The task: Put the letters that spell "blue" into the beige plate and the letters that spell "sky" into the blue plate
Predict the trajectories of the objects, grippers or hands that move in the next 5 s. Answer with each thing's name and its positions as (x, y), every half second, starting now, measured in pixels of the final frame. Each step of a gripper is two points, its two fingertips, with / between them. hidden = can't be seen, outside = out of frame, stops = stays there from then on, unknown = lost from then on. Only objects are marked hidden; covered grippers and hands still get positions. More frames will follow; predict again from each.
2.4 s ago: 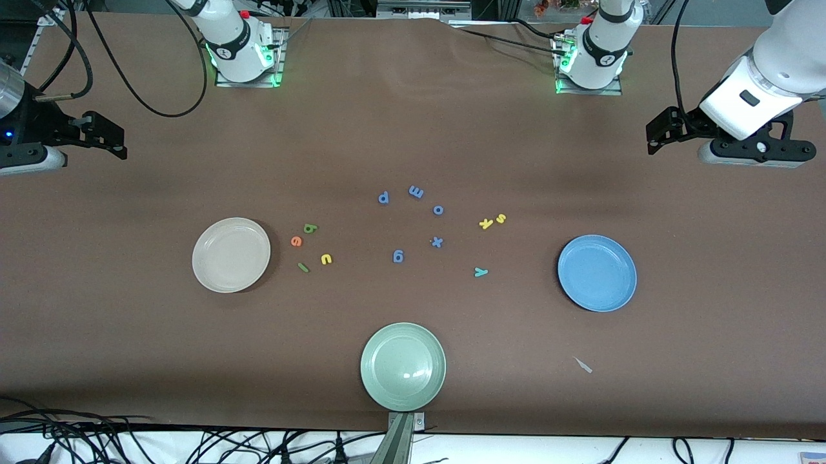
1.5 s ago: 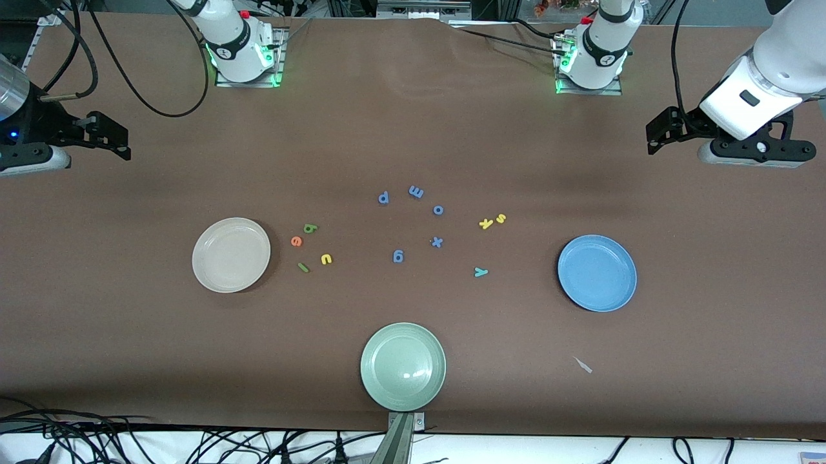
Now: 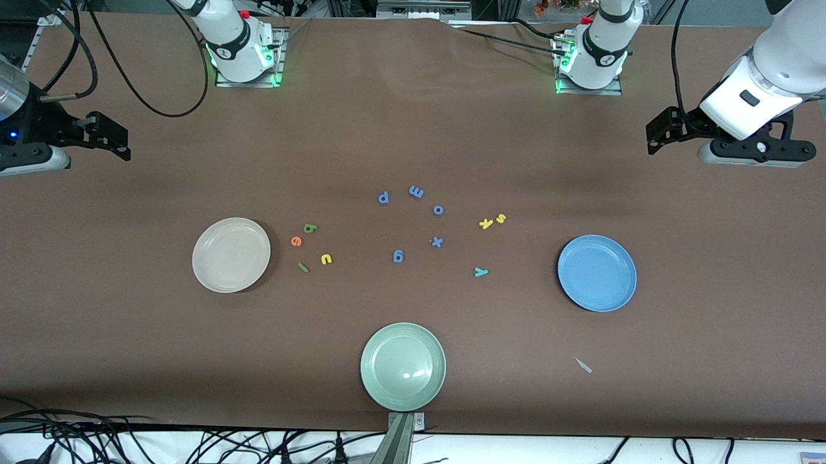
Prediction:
orange letter e: (297, 241) (297, 241) (297, 241) (297, 241) (297, 241) (297, 241) (297, 241) (297, 241) (287, 244) (268, 249) (250, 254)
yellow letter k: (485, 223) (485, 223) (485, 223) (485, 223) hidden (485, 223) hidden hidden hidden hidden (586, 263)
robot's left gripper: (651, 149)/(703, 153) (637, 151)/(688, 156) (571, 176)/(613, 186) (495, 191)/(531, 207) (479, 202)/(508, 221) (475, 204)/(500, 224) (477, 212)/(491, 224) (482, 219)/(489, 224) (528, 233)/(535, 238) (566, 241)/(578, 252) (517, 216)/(547, 235)
robot's right gripper: (72, 164)/(127, 157) (70, 168)/(125, 160) (69, 168)/(124, 161) (93, 183)/(144, 175) (210, 230)/(253, 224) (286, 248)/(322, 247) (274, 240)/(306, 240) (277, 241)/(306, 241) (286, 244)/(301, 244) (279, 245)/(289, 244) (222, 255)/(234, 251)

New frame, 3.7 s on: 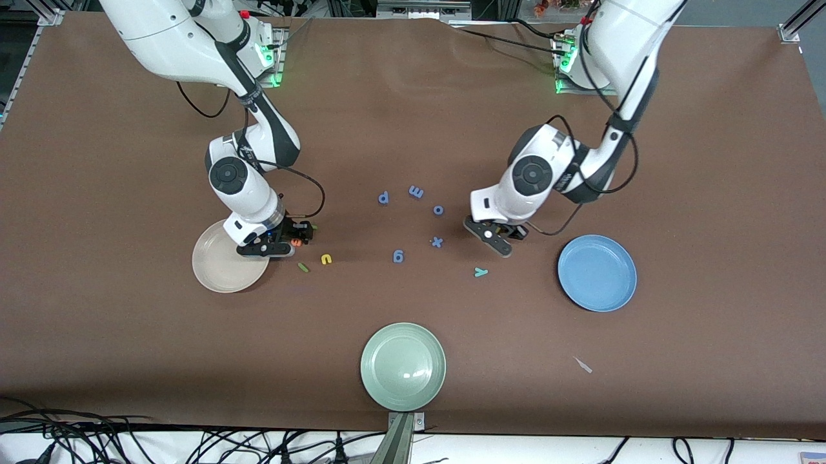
orange letter e: (297, 241) (278, 246) (260, 252) (243, 256) hidden hidden hidden hidden hidden hidden hidden
yellow letter k: hidden hidden hidden (586, 263) (586, 263) (586, 263) (586, 263) (586, 263) hidden (608, 268) (608, 268)
robot's left gripper: (492, 225)/(499, 230) (563, 243)/(570, 249) (550, 232)/(571, 251) (499, 206)/(530, 222) (489, 203)/(518, 219) (487, 209)/(510, 223) (496, 218)/(504, 223) (523, 232)/(530, 237) (564, 244)/(577, 256) (524, 234)/(549, 262) (486, 238)/(503, 267)
robot's right gripper: (280, 242)/(305, 242) (289, 246)/(298, 246) (255, 248)/(266, 246) (225, 255)/(243, 250) (270, 250)/(291, 247) (291, 265)/(311, 262) (295, 267)/(310, 265) (294, 268)/(297, 267) (236, 251)/(239, 250) (252, 239)/(272, 235) (320, 248)/(340, 246)

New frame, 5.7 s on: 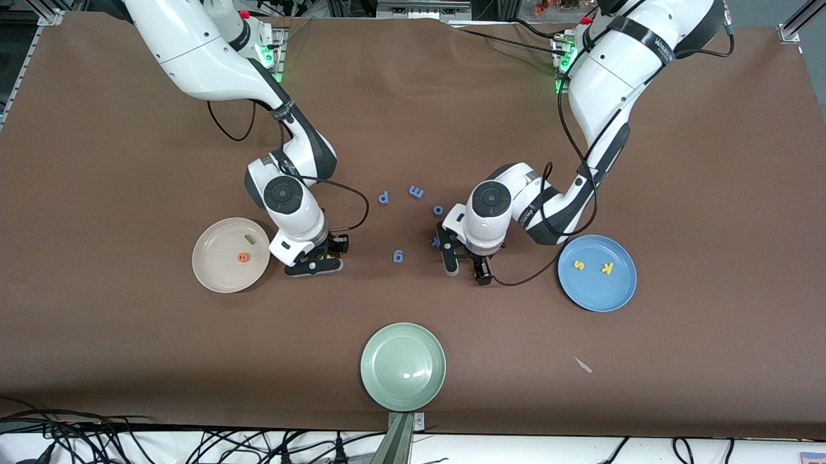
robot's left gripper: (472, 250)/(480, 278) (476, 262)/(481, 280) (478, 268)/(480, 277) (489, 276)/(492, 284) (544, 272)/(550, 280) (570, 243)/(575, 251) (571, 236)/(588, 258) (580, 224)/(609, 253) (609, 191)/(650, 217) (651, 188)/(700, 208) (653, 170)/(705, 177)
robot's right gripper: (318, 258)/(338, 255) (319, 260)/(330, 259) (279, 262)/(289, 259) (216, 240)/(236, 234) (288, 225)/(311, 222) (301, 228)/(324, 225) (303, 228)/(325, 226) (304, 229)/(322, 227) (309, 230)/(316, 229) (309, 230)/(316, 229) (295, 233)/(318, 231)

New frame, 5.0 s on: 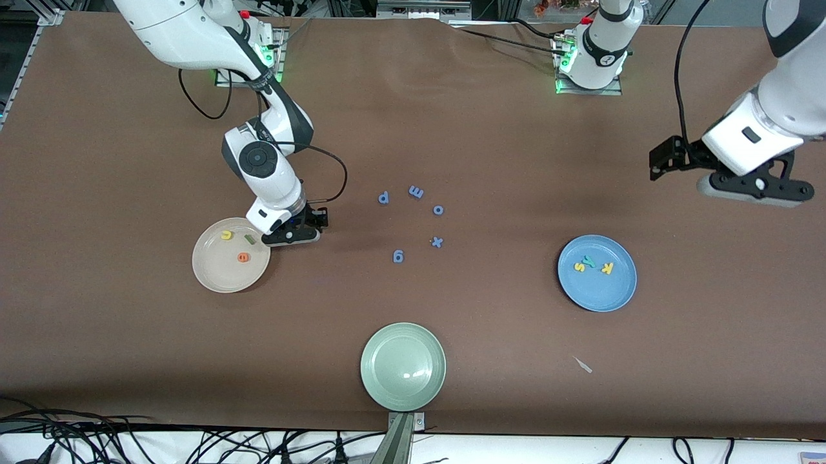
robot's left gripper: (653, 174)/(705, 181) (655, 152)/(705, 158) stops
robot's right gripper: (296, 233)/(319, 230) (276, 237)/(299, 233) (277, 236)/(300, 233) (280, 234)/(303, 232) (284, 234)/(305, 232) (290, 235)/(303, 234) (239, 239)/(254, 235) (208, 244)/(238, 235) (187, 230)/(228, 221) (152, 190)/(198, 181) (140, 187)/(188, 178)

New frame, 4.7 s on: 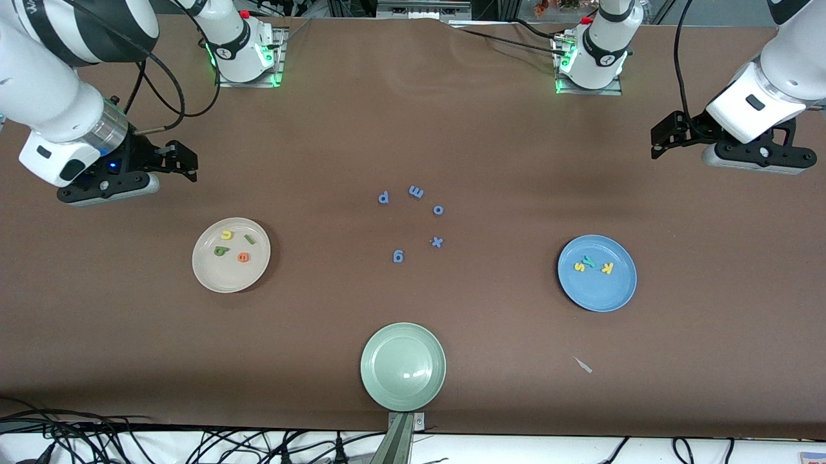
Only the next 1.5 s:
robot's right gripper: (145, 188)/(192, 178) (135, 187)/(184, 178) (128, 192)/(176, 184) (126, 193)/(174, 186)

